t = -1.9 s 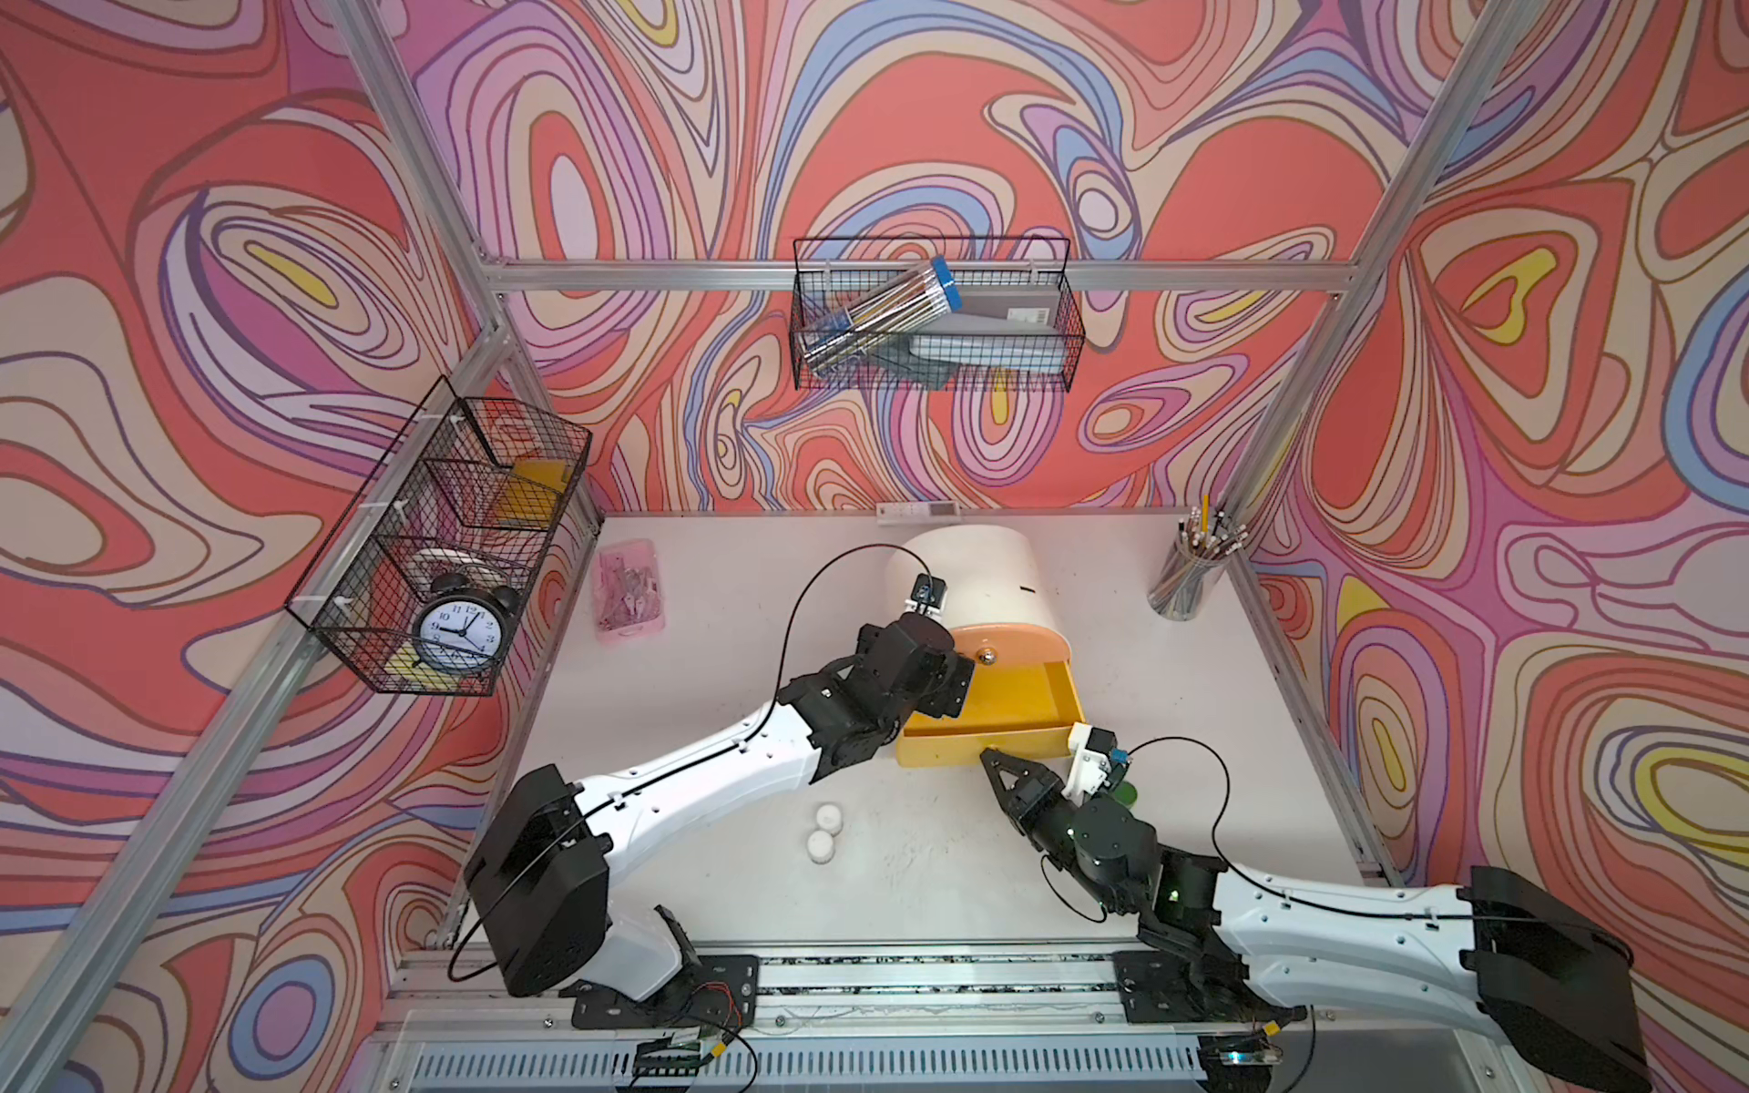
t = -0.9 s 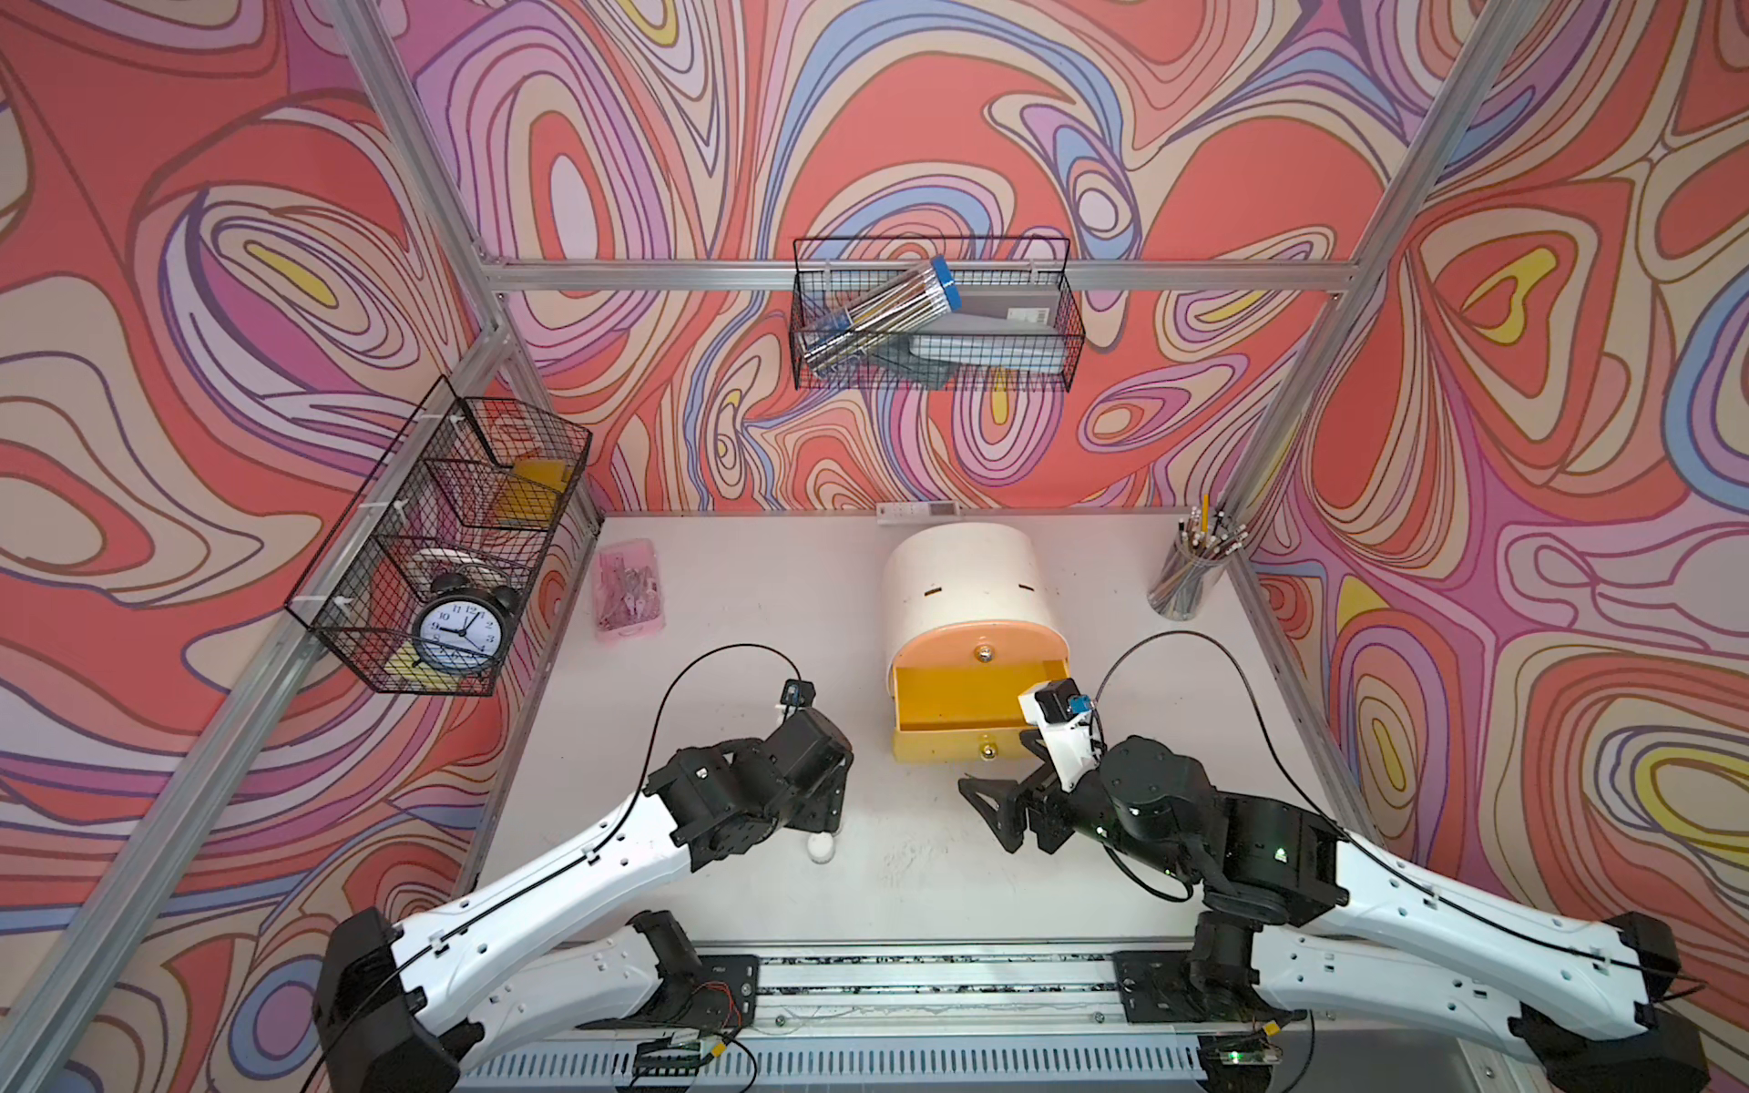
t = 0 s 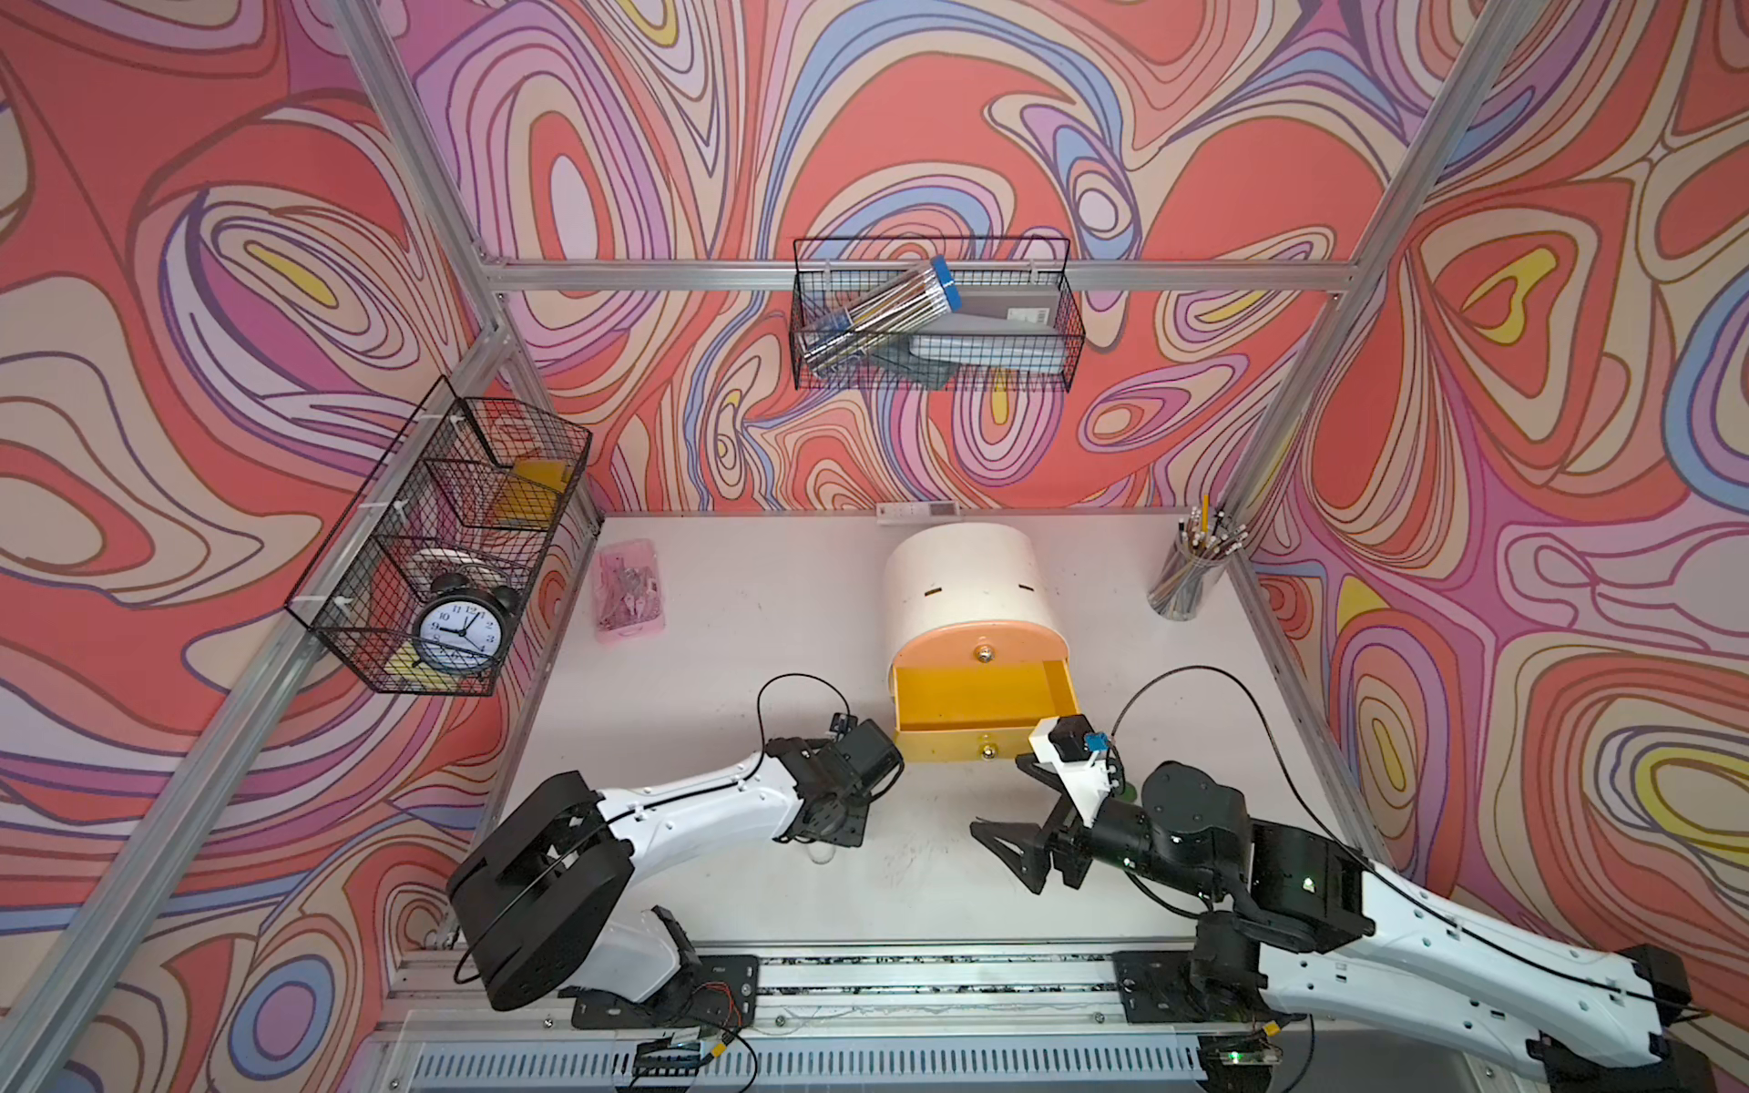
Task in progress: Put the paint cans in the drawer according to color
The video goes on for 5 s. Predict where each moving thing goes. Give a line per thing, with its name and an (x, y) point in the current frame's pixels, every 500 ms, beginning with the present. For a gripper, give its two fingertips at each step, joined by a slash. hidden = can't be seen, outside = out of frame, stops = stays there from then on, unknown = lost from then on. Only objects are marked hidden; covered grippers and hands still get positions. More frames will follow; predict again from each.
robot's left gripper: (819, 814)/(843, 819) (818, 735)/(843, 740) (919, 661)/(944, 668) (924, 674)/(963, 687) (812, 745)/(866, 758) (802, 839)/(849, 846) (823, 803)/(848, 808) (959, 655)/(986, 665) (998, 672)/(1026, 688) (989, 667)/(1031, 691) (907, 564)/(971, 586)
robot's right gripper: (975, 826)/(1017, 764) (986, 808)/(1035, 753) (1039, 774)/(1097, 735) (1043, 777)/(1101, 738) (981, 805)/(1036, 758) (952, 824)/(1000, 772) (981, 809)/(1034, 762) (1057, 770)/(1121, 745) (1058, 777)/(1122, 753) (1037, 780)/(1103, 757) (982, 783)/(1047, 767)

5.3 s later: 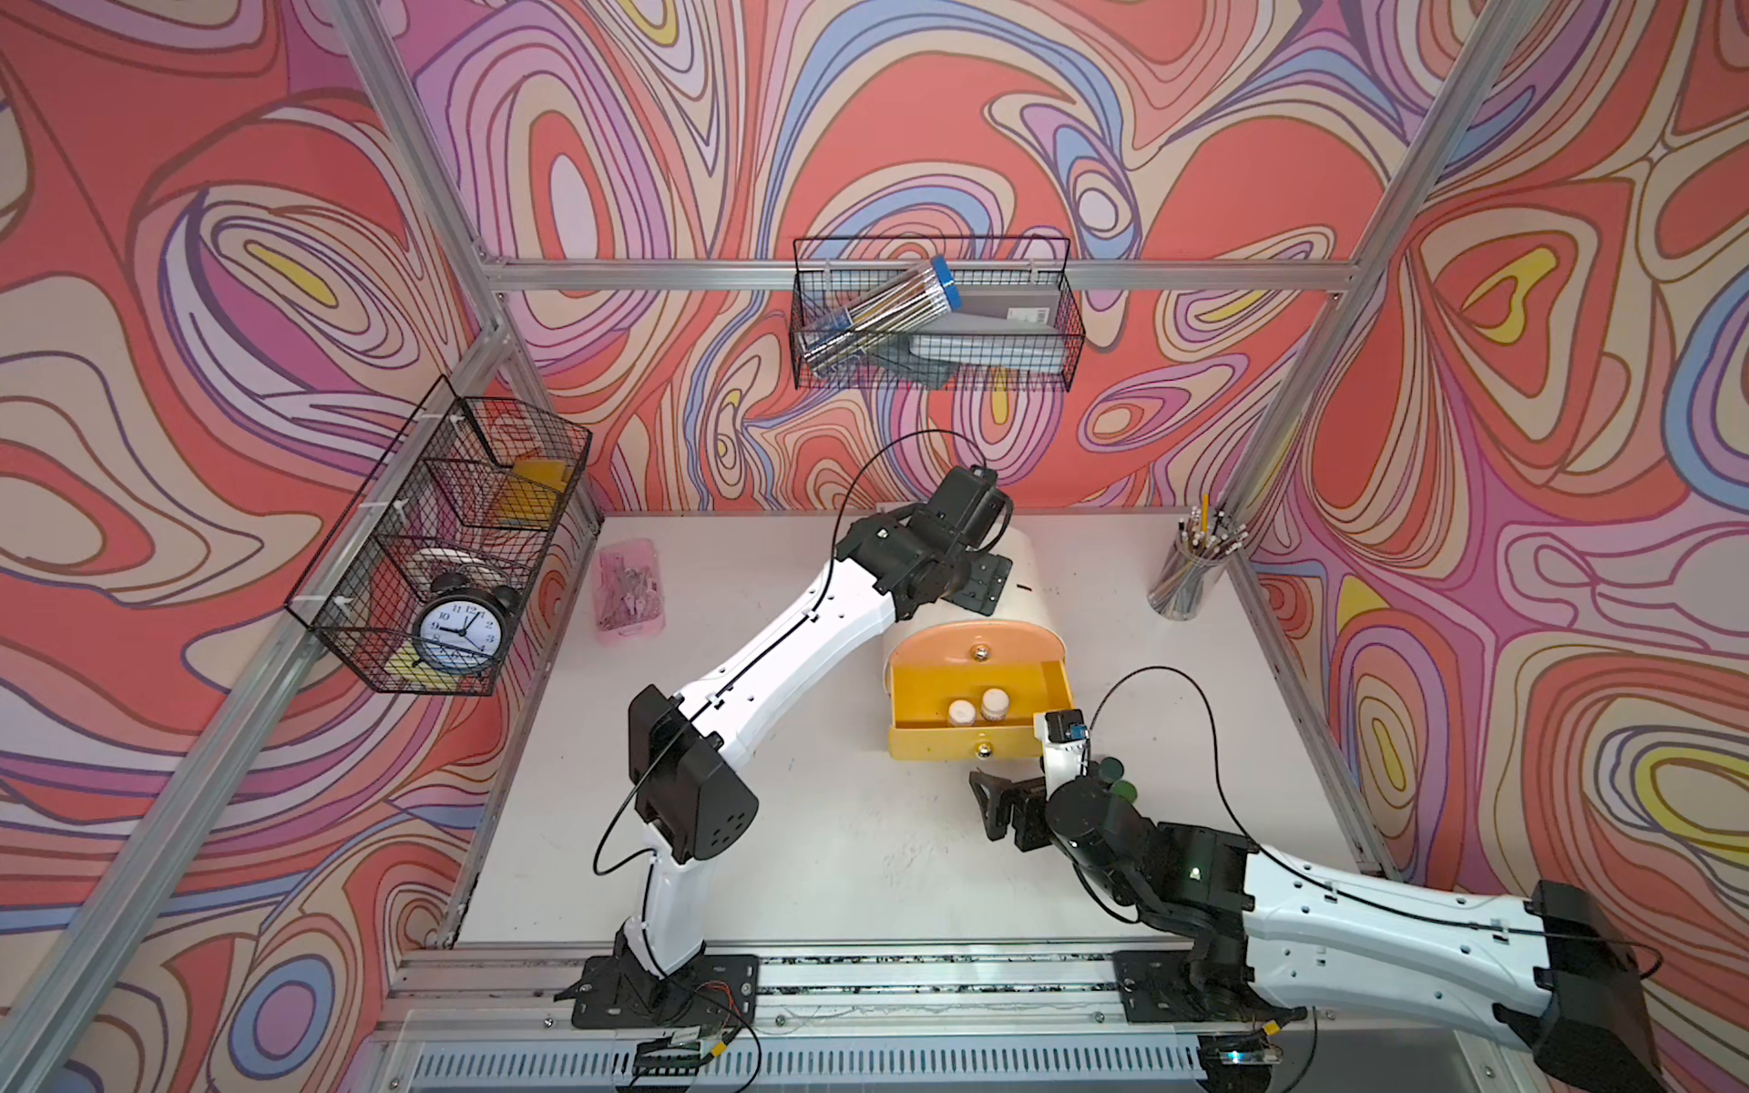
white paint can: (995, 702) (997, 695) (990, 666) hidden hidden hidden hidden hidden hidden hidden hidden
yellow drawer: (978, 710) (989, 703) (982, 679) (974, 663) stops
robot's right gripper: (975, 777)/(1040, 763) (961, 763)/(1028, 748) (931, 714)/(1003, 704) (903, 685)/(974, 675) (896, 666)/(965, 657) (921, 694)/(982, 686) (972, 718)/(991, 732) (960, 704)/(967, 720) (960, 691)/(965, 704) (964, 694)/(967, 701) (975, 731)/(979, 738)

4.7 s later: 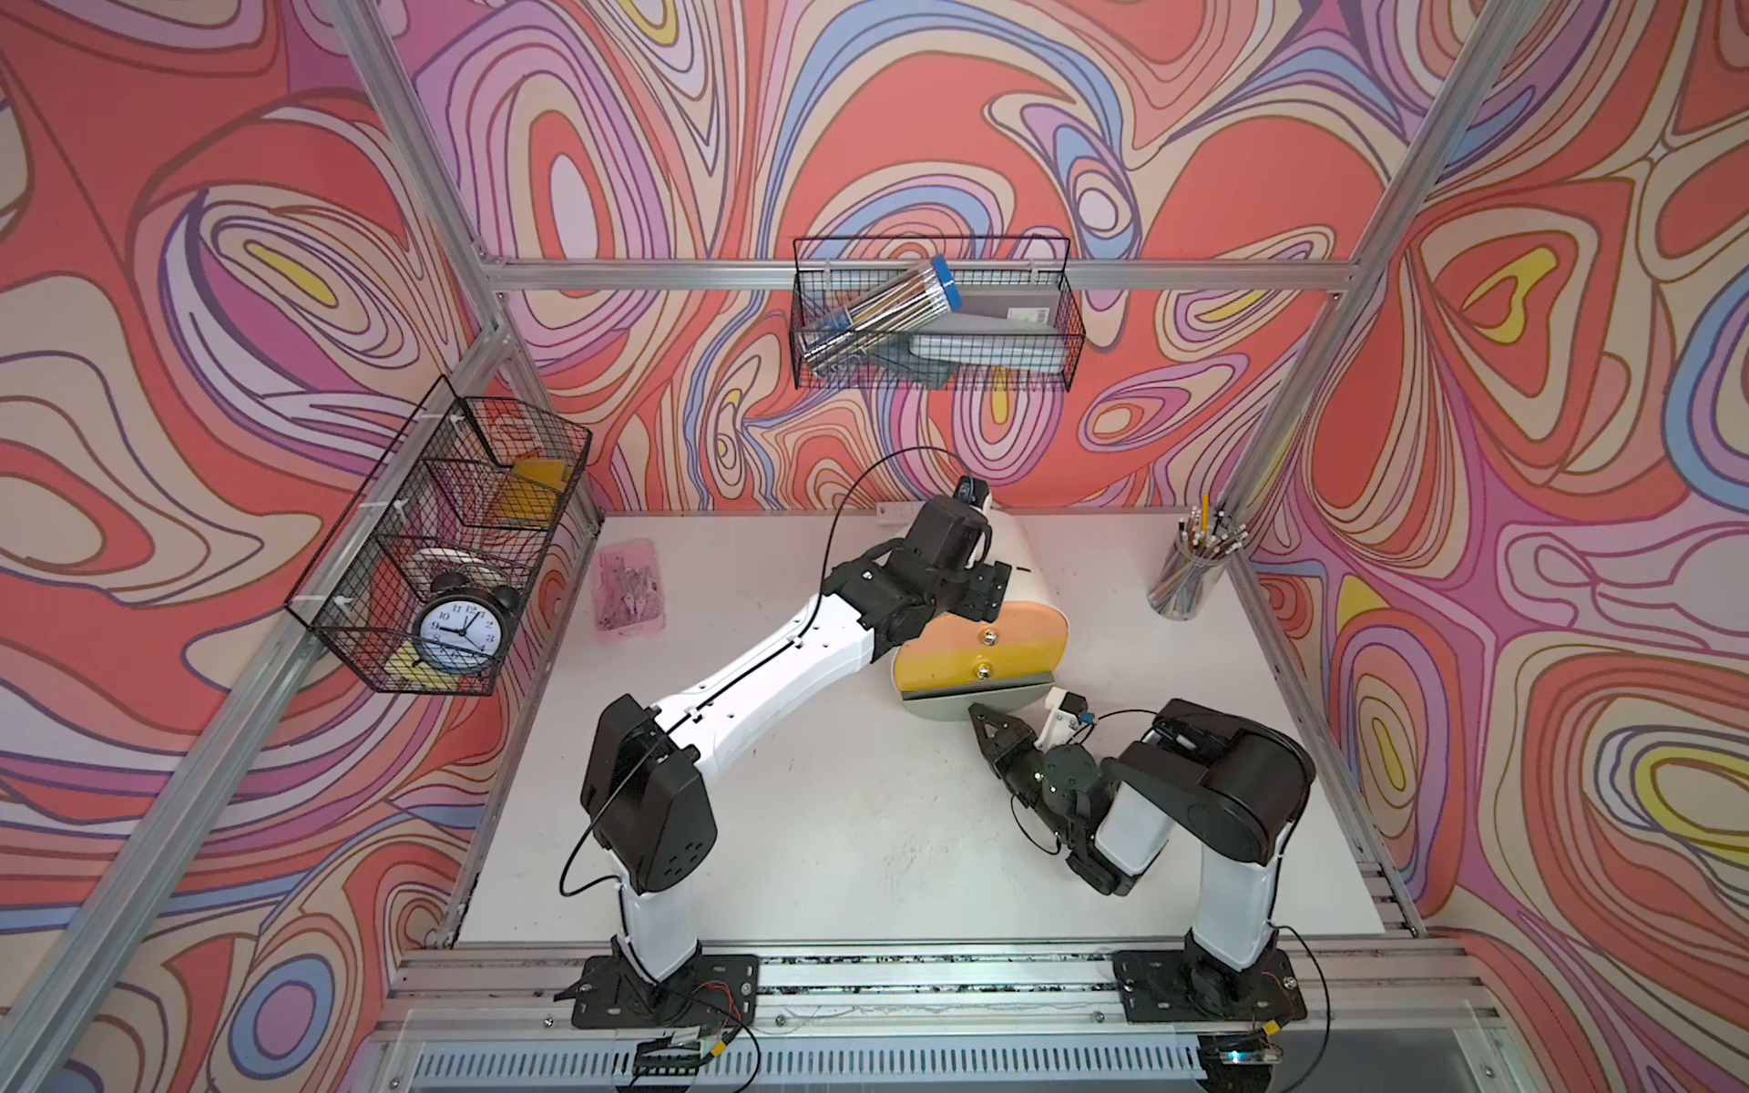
robot's left gripper: (945, 563)/(1002, 583) (945, 563)/(1002, 582) (945, 562)/(1001, 581) (942, 563)/(1000, 582) (918, 596)/(975, 617) (916, 736)/(966, 801) (912, 757)/(952, 845) (893, 766)/(923, 859) stops
robot's right gripper: (973, 711)/(977, 718) (977, 752)/(982, 759) (981, 773)/(986, 779) (979, 751)/(998, 767) (1067, 748)/(1112, 759) (1130, 755)/(1176, 771) (1126, 764)/(1161, 782) (1111, 780)/(1138, 793) (1099, 796)/(1128, 808) (1119, 766)/(1143, 777) (1019, 698)/(1043, 704)

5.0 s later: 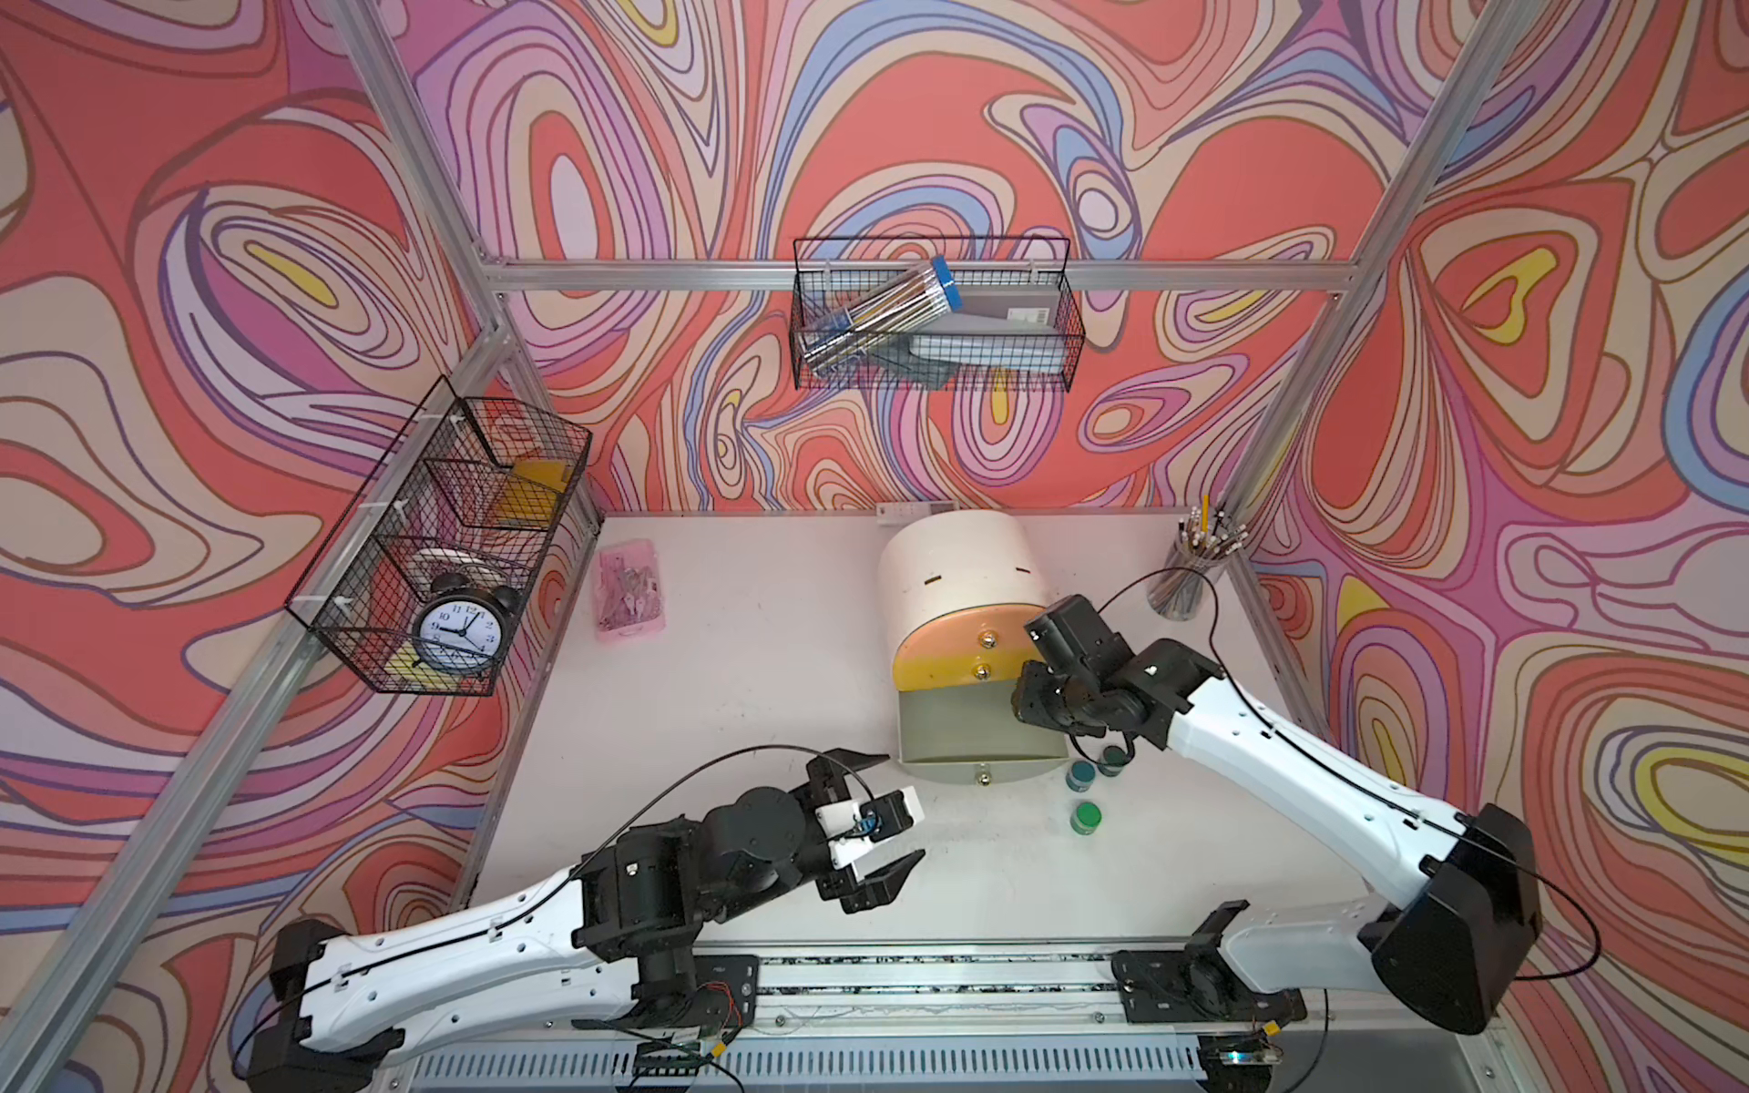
teal paint can: (1112, 760) hidden (1112, 760) hidden hidden hidden (984, 749) stops
robot's right gripper: (1019, 698)/(1043, 704) (1005, 720)/(1045, 730) (1111, 733)/(1151, 754) (1093, 749)/(1126, 768) (1107, 741)/(1129, 754) (1008, 693)/(1030, 702) (990, 710)/(1028, 725) (1082, 780)/(1124, 798) (1073, 828)/(1114, 842) (1076, 814)/(1101, 820) (1080, 723)/(1107, 730)

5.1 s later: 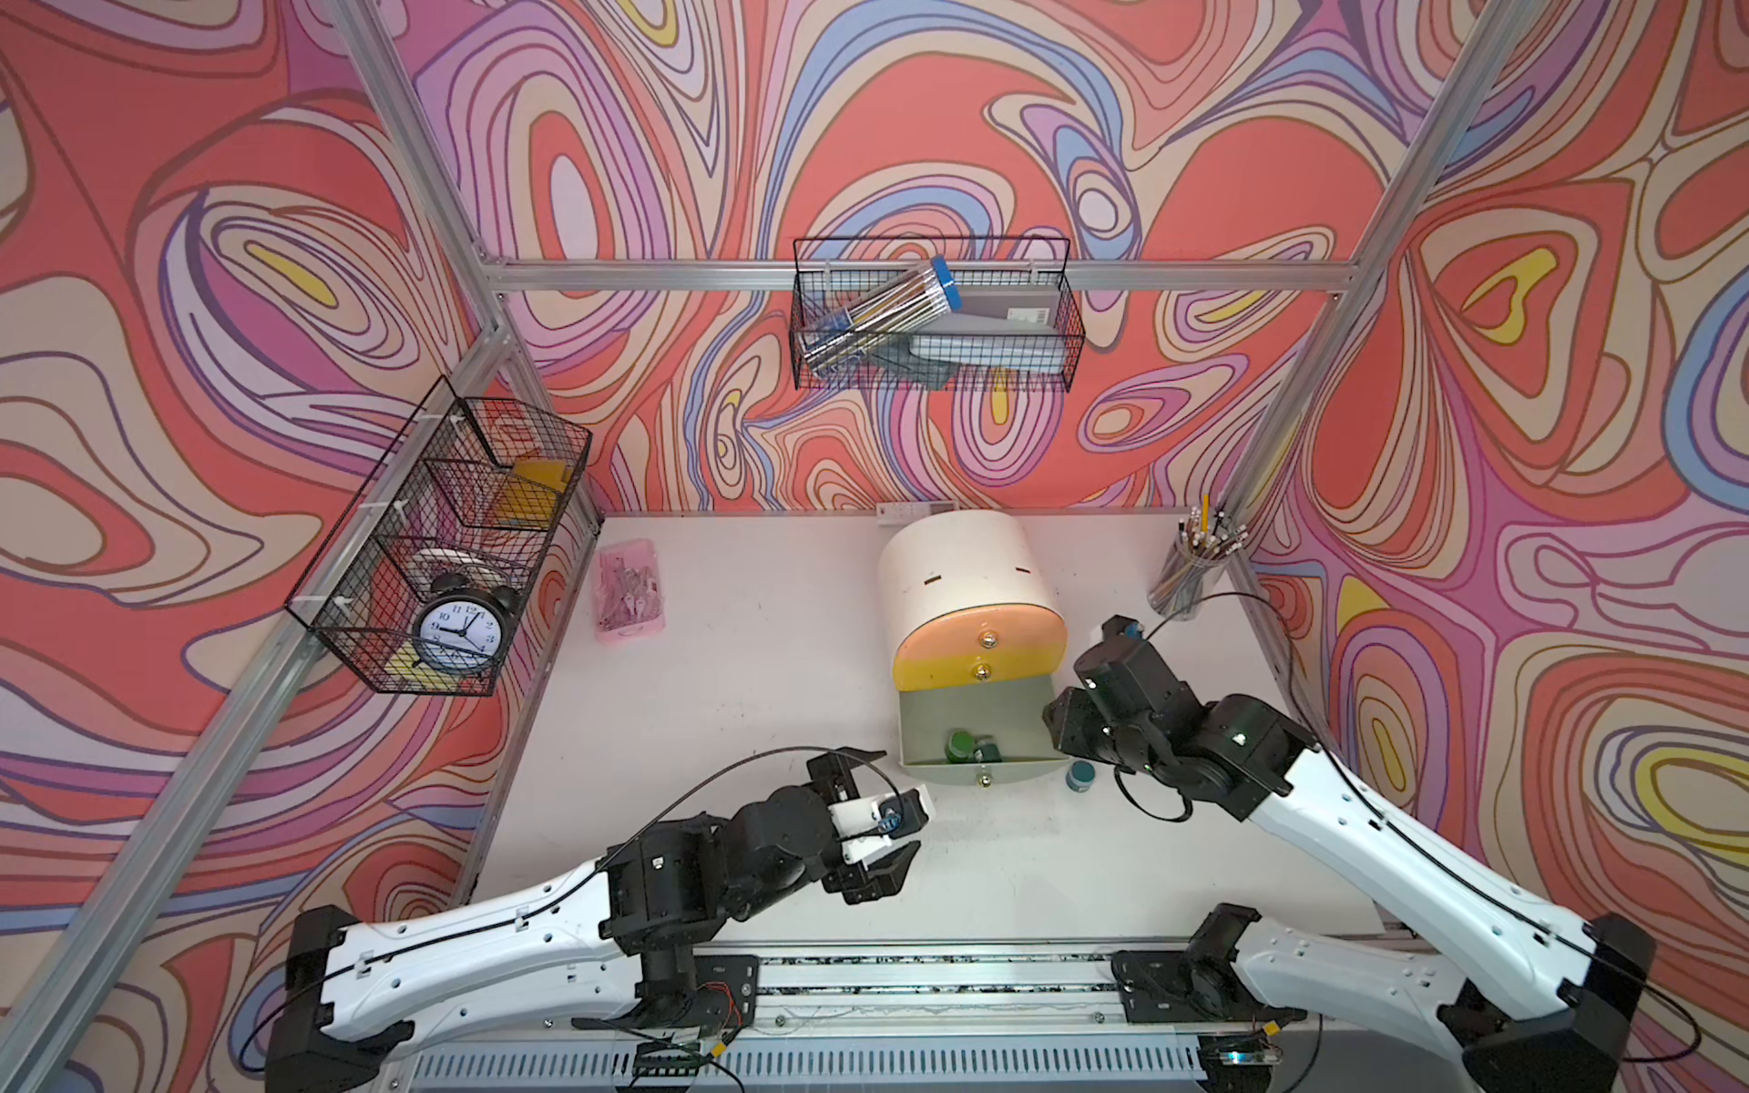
teal paint can: (1079, 776) hidden hidden (1079, 776) (1080, 776) (1082, 776) hidden hidden (981, 724) stops
robot's left gripper: (883, 755)/(916, 841) (882, 753)/(916, 840) (882, 754)/(916, 840) (882, 754)/(915, 841) (881, 755)/(914, 841) (881, 755)/(914, 841) (881, 755)/(914, 841) (881, 755)/(914, 841) (855, 713)/(912, 783) (884, 609)/(959, 644) (923, 526)/(989, 538)
robot's right gripper: (1049, 714)/(1075, 720) (962, 726)/(985, 730) (971, 724)/(1008, 731) (1099, 735)/(1139, 754) (1077, 755)/(1112, 774) (1082, 767)/(1105, 779) (1079, 689)/(1102, 701) (1017, 679)/(1044, 691) (1028, 685)/(1061, 695) (977, 802)/(1047, 791) (969, 852)/(1038, 833)

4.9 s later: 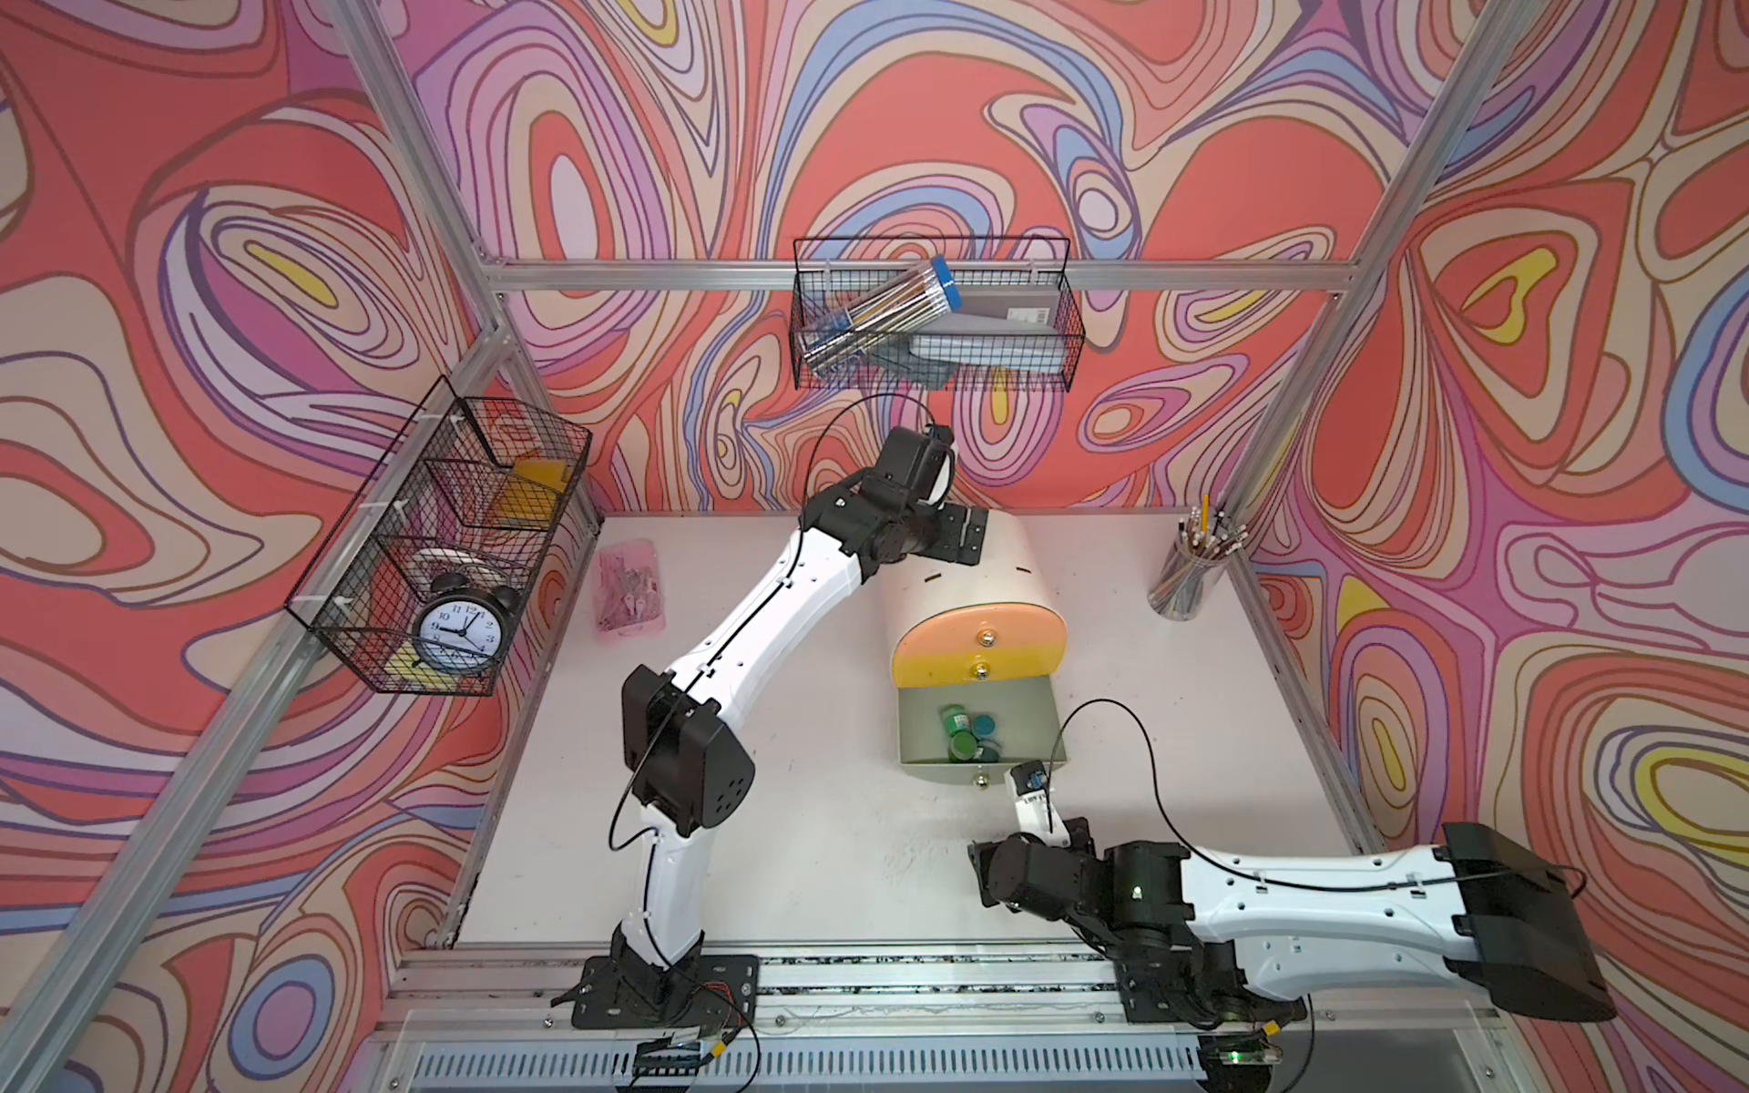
grey-green drawer: (981, 727) (981, 727) (970, 703) (967, 684) (966, 673) stops
robot's left gripper: (919, 521)/(985, 534) (919, 535)/(983, 545) (920, 536)/(984, 545) (922, 534)/(986, 544) (925, 534)/(989, 543) (869, 546)/(936, 555) (792, 616)/(863, 620) (787, 643)/(855, 645) (762, 681)/(828, 679) (691, 665)/(766, 657) (668, 654)/(737, 653)
robot's right gripper: (974, 850)/(1043, 831) (941, 828)/(1008, 805) (912, 763)/(978, 741) (909, 705)/(974, 686) (900, 693)/(960, 670) (996, 662)/(1069, 652) (980, 625)/(1056, 625) (976, 603)/(1051, 607) (1117, 672)/(1190, 681) (1114, 639)/(1176, 643) (1104, 632)/(1166, 635)

